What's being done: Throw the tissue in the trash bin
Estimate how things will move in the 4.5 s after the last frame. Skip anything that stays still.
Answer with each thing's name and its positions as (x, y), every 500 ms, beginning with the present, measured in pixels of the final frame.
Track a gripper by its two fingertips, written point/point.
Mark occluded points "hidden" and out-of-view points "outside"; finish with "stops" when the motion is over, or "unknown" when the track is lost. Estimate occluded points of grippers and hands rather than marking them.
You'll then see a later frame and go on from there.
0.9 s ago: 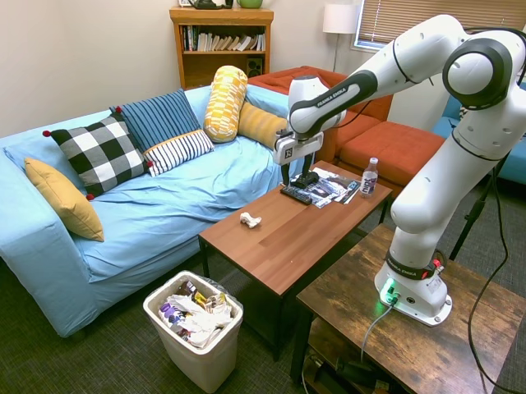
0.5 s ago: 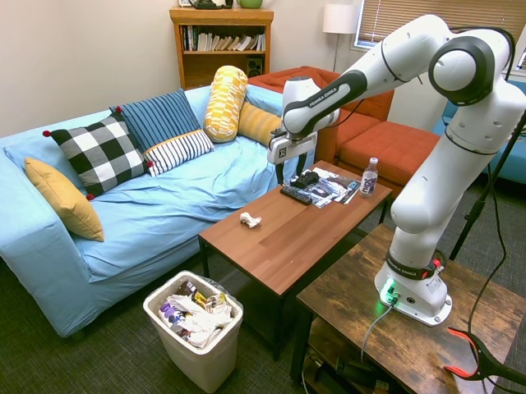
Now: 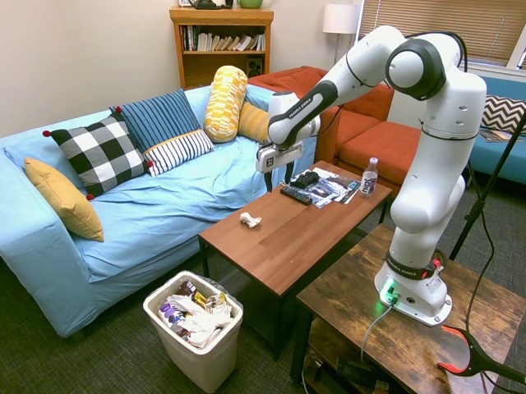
crumpled white tissue: (251, 220) (251, 220) (251, 220) (251, 220) (252, 220) (252, 220) (249, 218) (233, 234) (216, 258) (206, 274)
robot gripper: (270, 192)/(287, 184) (257, 207)/(274, 198) (246, 218)/(262, 207) (243, 223)/(259, 214) (245, 225)/(257, 216) (248, 221)/(253, 217) (246, 218)/(248, 216) (228, 237)/(231, 234) (210, 261)/(213, 258) (201, 277)/(204, 273)

